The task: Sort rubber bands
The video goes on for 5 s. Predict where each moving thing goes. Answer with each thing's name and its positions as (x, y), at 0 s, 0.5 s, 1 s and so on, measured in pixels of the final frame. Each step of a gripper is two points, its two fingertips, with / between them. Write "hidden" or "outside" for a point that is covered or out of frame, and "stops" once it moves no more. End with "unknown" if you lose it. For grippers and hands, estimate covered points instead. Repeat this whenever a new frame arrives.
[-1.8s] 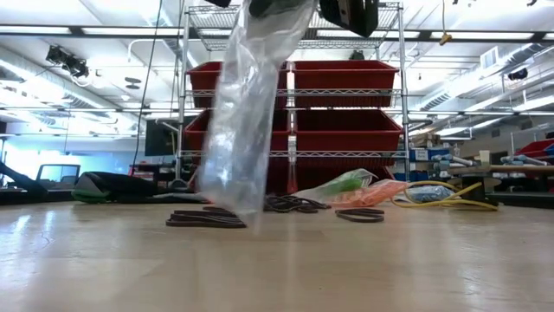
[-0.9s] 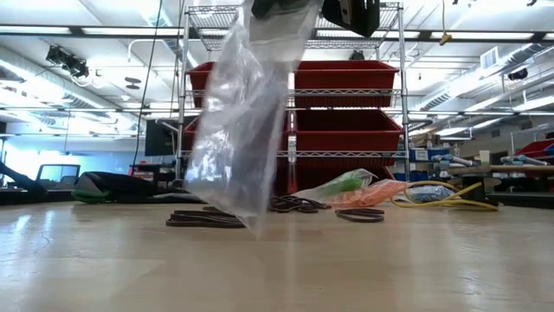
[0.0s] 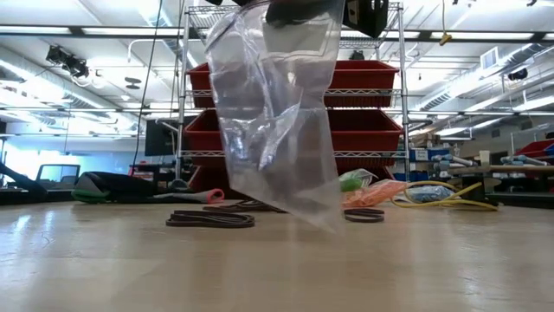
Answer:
clear plastic zipper bag: (279, 102) (318, 74) (318, 75) (326, 100) (337, 101) (348, 102) (360, 101) (372, 99) (368, 94) (355, 87) (329, 87)
robot's left gripper: (254, 12)/(225, 10) (256, 39)/(229, 35) (276, 28)/(253, 27) (277, 40)/(249, 37) (289, 29)/(262, 29) (295, 23)/(267, 25) (279, 55)/(249, 59) (278, 68)/(253, 76) (277, 71)/(255, 80) outside/(237, 1) outside
robot's right gripper: (268, 26)/(268, 26) outside (260, 9)/(260, 9) (296, 32)/(296, 32) (291, 4)/(291, 4) outside outside outside outside outside outside

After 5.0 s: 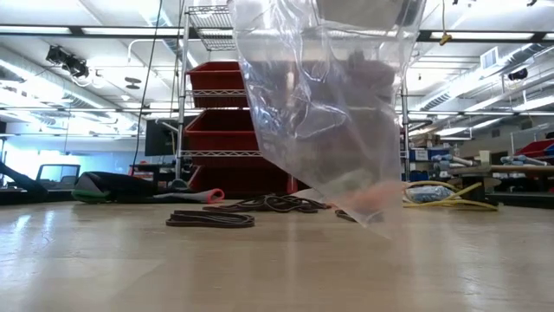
clear plastic zipper bag: (329, 87) (342, 90) (324, 90) (307, 91) (289, 91) (262, 26) (300, 19) (264, 19) (223, 17) (294, 17) (298, 13)

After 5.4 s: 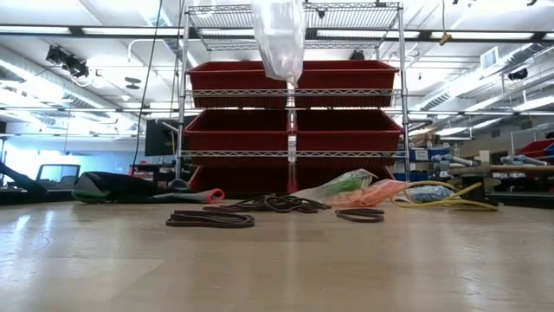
clear plastic zipper bag: (279, 13) (220, 17) (226, 19) (224, 19) (239, 25) (258, 31) (278, 37) (275, 42) (262, 43) (287, 46) (302, 45)

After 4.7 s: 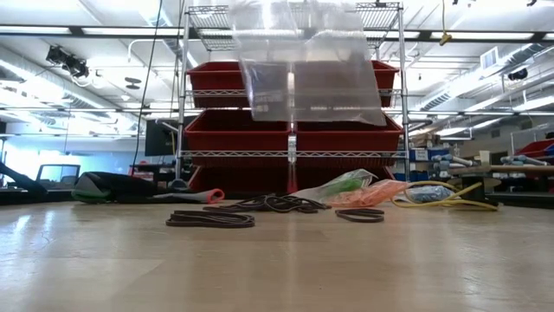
clear plastic zipper bag: (307, 48) (298, 44) (283, 38) (260, 31) (239, 26) (229, 30) (229, 33) (270, 56) (296, 73) (299, 75) (299, 76)
robot's left gripper: outside outside outside outside outside outside outside outside outside (165, 61)/(165, 63) (162, 96)/(159, 93)
robot's right gripper: outside outside outside outside outside outside (289, 3)/(289, 3) (314, 26)/(314, 26) (333, 38)/(333, 38) stops

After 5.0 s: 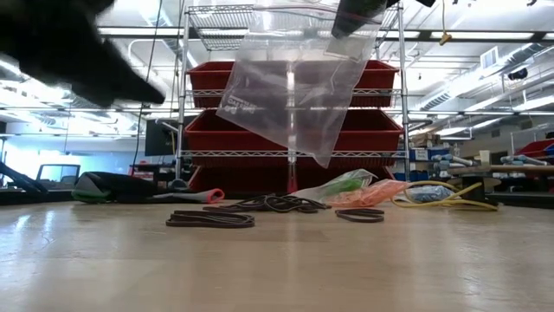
clear plastic zipper bag: (299, 76) (291, 74) (289, 74) (290, 74) (289, 77) (285, 76) (278, 74) (277, 75) (299, 83) (316, 90) (310, 86)
robot's left gripper: (162, 96)/(159, 93) (158, 111)/(156, 107) (169, 101)/(167, 98) (174, 102)/(172, 98) (181, 87)/(180, 83) outside outside outside outside (267, 32)/(244, 40) outside
robot's right gripper: (337, 37)/(337, 37) (333, 37)/(333, 37) (326, 35)/(326, 35) (327, 35)/(327, 35) (328, 36)/(328, 36) (326, 27)/(326, 27) (330, 28)/(330, 28) (321, 21)/(321, 21) (319, 24)/(319, 24) stops

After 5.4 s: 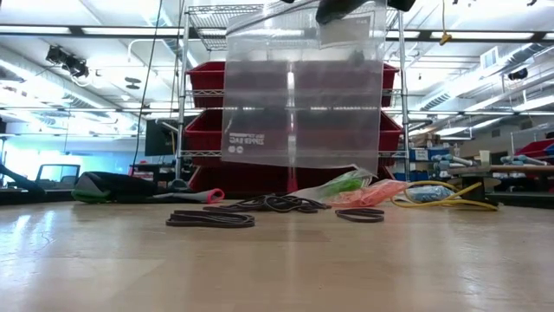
clear plastic zipper bag: (305, 84) (310, 88) (316, 91) (300, 89) (296, 86) (295, 83) (291, 79) (282, 76) (272, 75) (255, 84) (241, 106)
robot's left gripper: outside outside (294, 27)/(276, 30) (311, 10)/(297, 8) (310, 7)/(298, 1) (273, 52)/(256, 54) (243, 66)/(224, 72) (224, 52)/(223, 52) outside (190, 56)/(190, 56) (165, 61)/(165, 61)
robot's right gripper: (320, 25)/(320, 25) (320, 26)/(320, 26) (320, 26)/(320, 26) (318, 29)/(318, 29) (314, 32)/(314, 32) (313, 29)/(313, 29) (316, 24)/(316, 24) (312, 17)/(312, 17) outside outside (349, 59)/(359, 69)

